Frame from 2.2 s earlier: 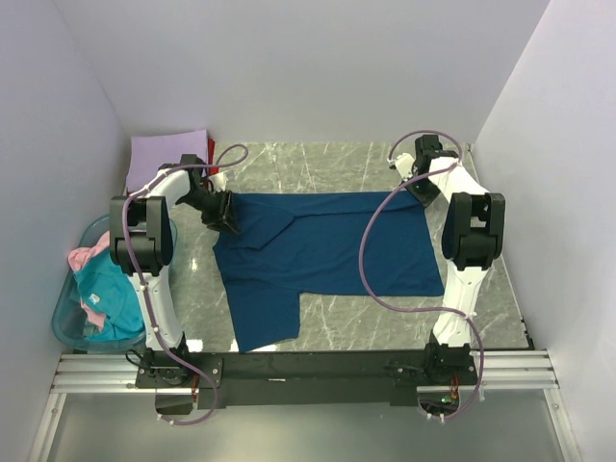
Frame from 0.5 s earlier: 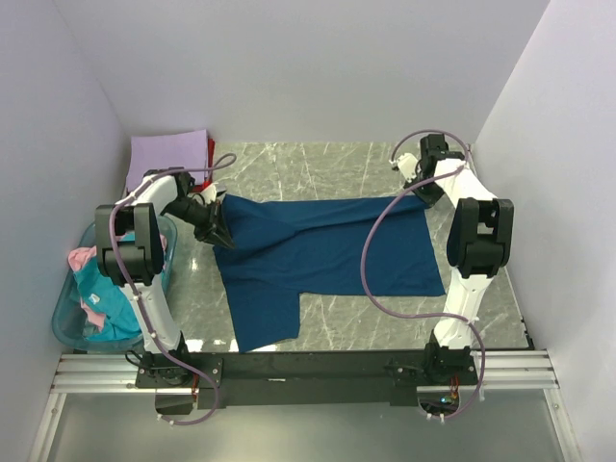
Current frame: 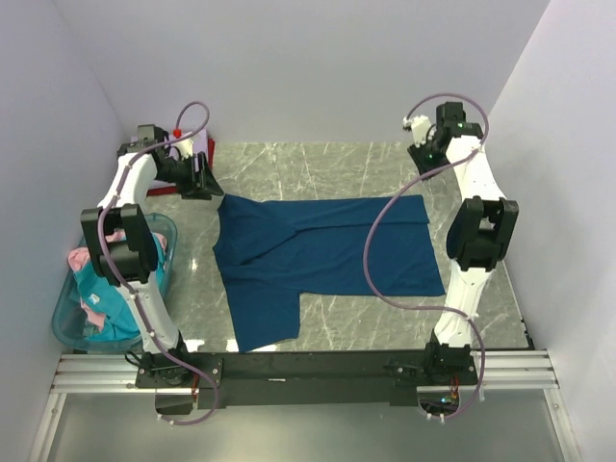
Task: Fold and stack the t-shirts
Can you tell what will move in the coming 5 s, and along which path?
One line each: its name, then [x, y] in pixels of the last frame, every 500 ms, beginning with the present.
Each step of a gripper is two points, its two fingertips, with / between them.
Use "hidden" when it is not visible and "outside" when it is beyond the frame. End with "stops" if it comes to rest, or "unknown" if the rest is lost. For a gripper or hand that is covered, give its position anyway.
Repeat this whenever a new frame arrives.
robot's left gripper: [213, 198]/[224, 194] [219, 199]/[229, 192] [224, 208]/[235, 200] [212, 209]/[222, 201] [213, 198]/[223, 199] [260, 242]/[267, 251] [257, 245]/[264, 255] [258, 235]/[258, 235] [228, 202]/[236, 207] [246, 215]/[255, 222] [248, 232]/[262, 236]
robot's right gripper: [421, 180]/[427, 176] [411, 194]/[411, 194] [408, 199]/[408, 199] [410, 201]/[410, 201] [389, 179]/[395, 178] [373, 200]/[376, 200] [384, 203]/[386, 203] [384, 204]/[387, 203] stops

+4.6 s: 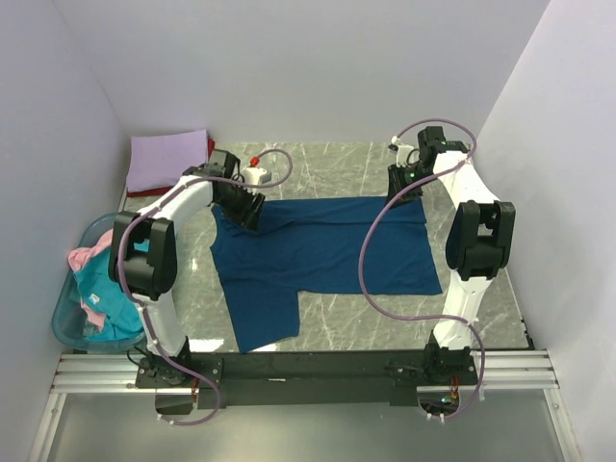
robot's left gripper: [247, 223]/[257, 230] [249, 235]/[263, 237] [254, 230]/[259, 231] [255, 224]/[255, 224] [260, 236]/[260, 236] [258, 239]/[266, 237] [260, 252]/[270, 256] [266, 250]/[271, 252] [272, 235]/[272, 235] [263, 242]/[272, 245] [220, 238]/[231, 237]
robot's right gripper: [386, 208]/[387, 207] [387, 208]/[389, 208] [387, 213]/[389, 213] [388, 213]/[389, 213] [388, 213]/[389, 213] [388, 213]/[390, 213] [388, 216]/[389, 216] [388, 216]/[390, 216] [388, 216]/[390, 216] [389, 218]/[391, 218] [377, 226]/[379, 226]

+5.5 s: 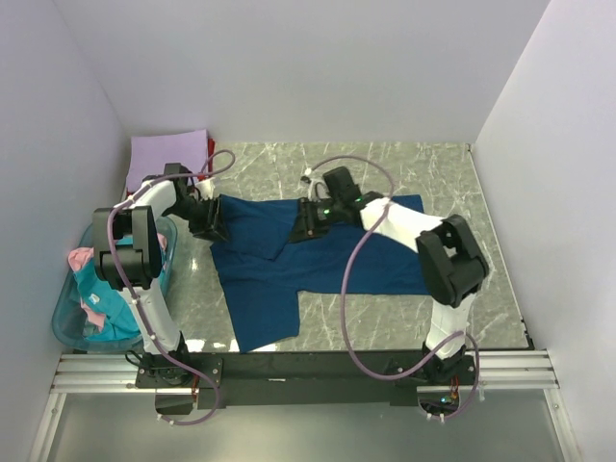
robot's left gripper: [221, 241]/[229, 239] [223, 242]/[230, 240] [223, 244]/[231, 242] [226, 243]/[229, 243] [226, 244]/[229, 243] [232, 248]/[232, 248] [231, 257]/[231, 257] [231, 264]/[231, 264] [224, 258]/[233, 255] [227, 199]/[236, 198] [232, 210]/[236, 210]
robot's right gripper: [288, 241]/[292, 241] [276, 252]/[284, 255] [269, 251]/[277, 255] [273, 255]/[273, 255] [272, 254]/[272, 254] [276, 254]/[276, 254] [277, 255]/[277, 255] [282, 254]/[282, 254] [281, 253]/[290, 255] [343, 194]/[355, 195] [390, 212]/[392, 212]

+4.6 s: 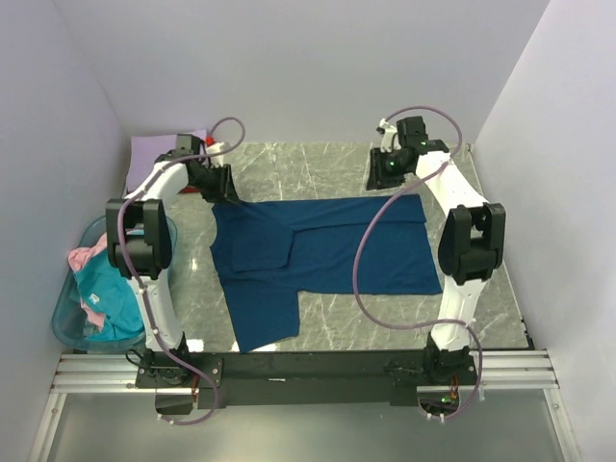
dark blue t-shirt: [319, 259] [317, 259] [316, 250] [316, 241] stops
robot's left gripper: [234, 204]/[240, 203] [230, 211]/[233, 211] [231, 200]/[238, 199] [230, 186]/[242, 183] [219, 180]/[225, 179] [219, 186]/[224, 185] [220, 183]/[220, 183] [214, 165]/[230, 164] [218, 213]/[229, 221] [220, 250]/[227, 257] [218, 260]/[225, 268]
robot's right gripper: [366, 189]/[374, 189] [395, 210]/[397, 209] [409, 199]/[411, 198] [407, 184]/[414, 181] [405, 175]/[408, 174] [406, 187]/[408, 185] [412, 189]/[414, 188] [404, 169]/[424, 159] [410, 239]/[425, 223] [418, 283]/[425, 273] [419, 281]/[423, 275]

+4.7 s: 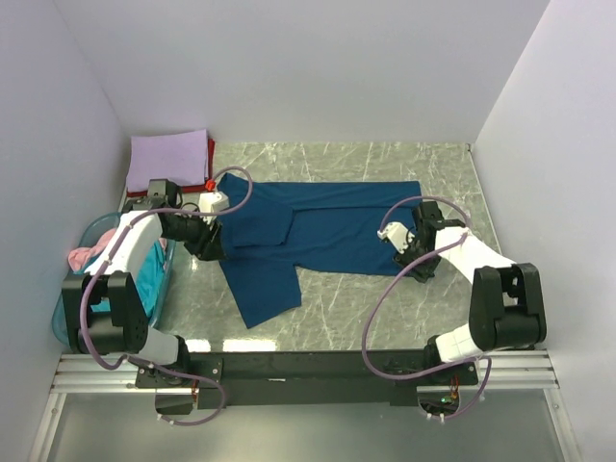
dark blue t-shirt: [316, 239] [316, 239] [316, 239] [313, 242] [310, 253] [316, 239] [316, 234] [316, 231] stops
robot's left gripper: [219, 250]/[226, 257] [225, 273]/[231, 282] [238, 275]/[241, 288] [234, 288]/[234, 288] [226, 297]/[226, 297] [227, 258]/[227, 258] [228, 239]/[228, 239] [230, 226]/[230, 226] [231, 223]/[231, 223] [235, 223]/[235, 223] [242, 221]/[242, 221]
robot's right gripper: [417, 280]/[425, 269] [422, 278]/[422, 278] [423, 277]/[423, 277] [423, 277]/[423, 277] [432, 280]/[432, 280] [431, 247]/[431, 247] [424, 229]/[424, 229] [421, 222]/[421, 222] stops

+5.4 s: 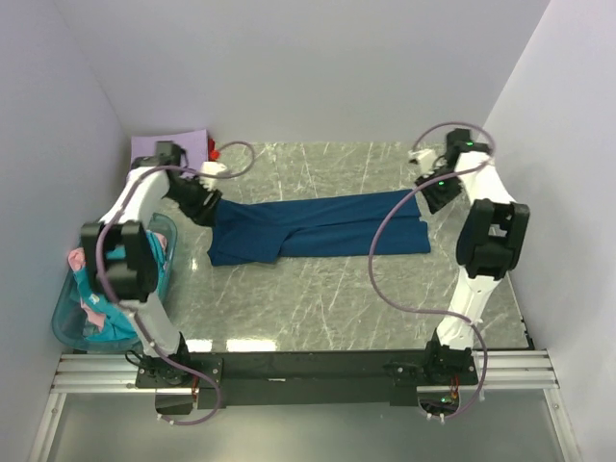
robot's left gripper: [208, 216]/[217, 226] [212, 253]/[224, 260] [213, 259]/[226, 264] [216, 258]/[224, 261] [218, 255]/[218, 255] [210, 259]/[210, 259] [205, 268]/[211, 271] [211, 254]/[217, 256] stops
robot's right gripper: [431, 213]/[439, 207] [428, 246]/[437, 246] [421, 248]/[429, 249] [424, 249]/[425, 249] [426, 246]/[426, 246] [434, 251]/[434, 251] [432, 259]/[440, 258] [390, 232]/[398, 230] [290, 271]/[300, 265] [264, 288]/[277, 284] [261, 284]/[265, 283]

